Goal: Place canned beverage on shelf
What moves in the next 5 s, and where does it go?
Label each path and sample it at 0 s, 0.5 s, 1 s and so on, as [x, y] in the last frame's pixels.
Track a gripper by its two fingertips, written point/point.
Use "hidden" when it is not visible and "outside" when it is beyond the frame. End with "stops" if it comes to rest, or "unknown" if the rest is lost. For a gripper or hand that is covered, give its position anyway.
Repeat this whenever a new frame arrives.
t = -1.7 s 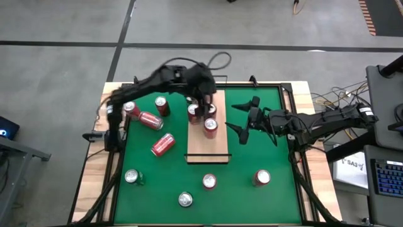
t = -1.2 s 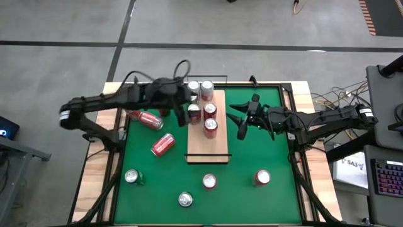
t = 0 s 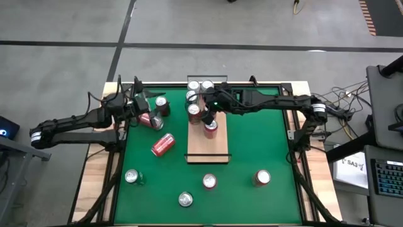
robot's right gripper: [205, 102]/[205, 102] [205, 106]/[205, 106] [205, 109]/[205, 109] [206, 110]/[206, 110] [203, 105]/[203, 105] [193, 107]/[193, 107] [205, 103]/[205, 103] [219, 107]/[219, 107] [214, 109]/[214, 109] [213, 104]/[214, 104] [192, 90]/[192, 90]

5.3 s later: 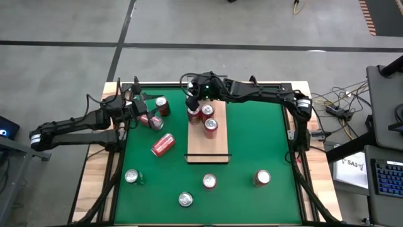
robot's left gripper: [164, 96]/[166, 103] [164, 96]/[167, 103] [164, 95]/[166, 101] [163, 95]/[166, 101] [163, 95]/[166, 101] [164, 95]/[166, 102] [171, 114]/[172, 119] [161, 134]/[163, 137] [159, 143]/[161, 146] [158, 143]/[164, 152] [158, 141]/[165, 151]
robot's right gripper: [188, 90]/[188, 90] [188, 93]/[188, 93] [188, 95]/[189, 95] [190, 96]/[190, 96] [190, 95]/[190, 94] [196, 93]/[196, 93] [206, 111]/[206, 111] [210, 126]/[210, 125] stops

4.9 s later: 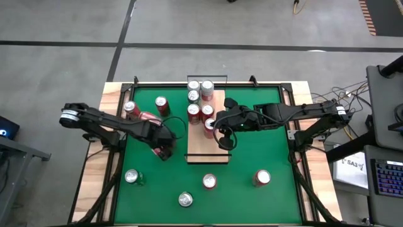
red soda can: [163, 144] [164, 146] [162, 144] [162, 138] [167, 134] [168, 134] [169, 136] [170, 136] [170, 135] stops
robot's left gripper: [158, 141]/[165, 151] [159, 141]/[166, 151] [159, 141]/[165, 150] [156, 135]/[162, 144] [163, 130]/[168, 141] [163, 134]/[168, 143] [165, 134]/[169, 144] [167, 135]/[171, 144] [167, 133]/[172, 142] stops
robot's right gripper: [210, 125]/[210, 125] [210, 125]/[210, 125] [210, 126]/[210, 125] [210, 125]/[210, 125] [197, 125]/[197, 125] [186, 130]/[185, 123] [183, 135]/[181, 125] [181, 139]/[178, 130] [177, 136]/[172, 130] [175, 132]/[170, 129] [175, 131]/[171, 127]

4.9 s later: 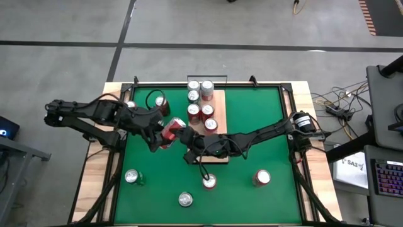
red soda can: [172, 133] [173, 125] [186, 104] [213, 94] [216, 105] [209, 112] [206, 115] [205, 116] [196, 116] [183, 131] [183, 133]
robot's left gripper: [167, 132]/[171, 143] [164, 122]/[166, 134] [164, 103]/[166, 120] [177, 107]/[180, 126] [189, 112]/[192, 131] [192, 108]/[198, 125] [197, 107]/[203, 124] [199, 107]/[204, 121] [192, 106]/[197, 121] [184, 127]/[183, 142] [186, 124]/[186, 138]
robot's right gripper: [175, 131]/[171, 127] [176, 126]/[173, 121] [187, 108]/[192, 97] [213, 95]/[223, 82] [217, 117]/[222, 103] [210, 121]/[215, 107] [206, 122]/[211, 108] [204, 123]/[209, 109] [207, 123]/[213, 107] [214, 120]/[220, 103] [213, 121]/[219, 104]

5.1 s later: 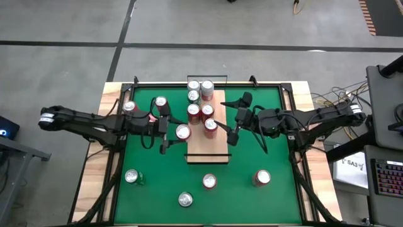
red soda can: [184, 133] [186, 134] [190, 134] [192, 134] stops
robot's left gripper: [187, 125]/[186, 139] [188, 128]/[187, 141] [193, 127]/[193, 140] [194, 125]/[195, 138] [193, 126]/[194, 138] [194, 124]/[195, 136] [194, 123]/[196, 135] [193, 121]/[195, 137] [185, 117]/[187, 133] [177, 125]/[178, 134] [184, 135]/[184, 135]
robot's right gripper: [213, 121]/[219, 105] [212, 122]/[218, 106] [212, 122]/[218, 106] [212, 121]/[218, 105] [213, 119]/[219, 104] [213, 119]/[219, 104] [213, 120]/[219, 104] [213, 120]/[219, 104] [209, 124]/[215, 108] [197, 120]/[199, 112] [189, 116]/[190, 116]

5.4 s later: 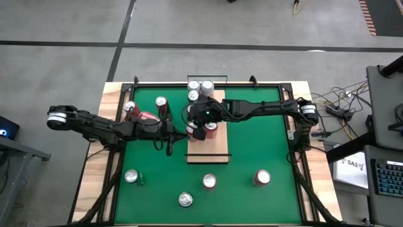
robot's left gripper: [187, 136]/[187, 136] [187, 133]/[187, 133] [187, 130]/[187, 130] [189, 135]/[189, 135] [189, 132]/[189, 132] [188, 130]/[188, 130] [187, 127]/[187, 127] [188, 137]/[188, 137] [190, 133]/[190, 133] [189, 130]/[189, 130] [189, 127]/[189, 127]
robot's right gripper: [187, 119]/[188, 119] [191, 121]/[191, 121] [192, 121]/[192, 121] [198, 118]/[198, 118] [199, 120]/[199, 120] [198, 124]/[198, 124] [198, 126]/[198, 125] [199, 119]/[199, 119] stops

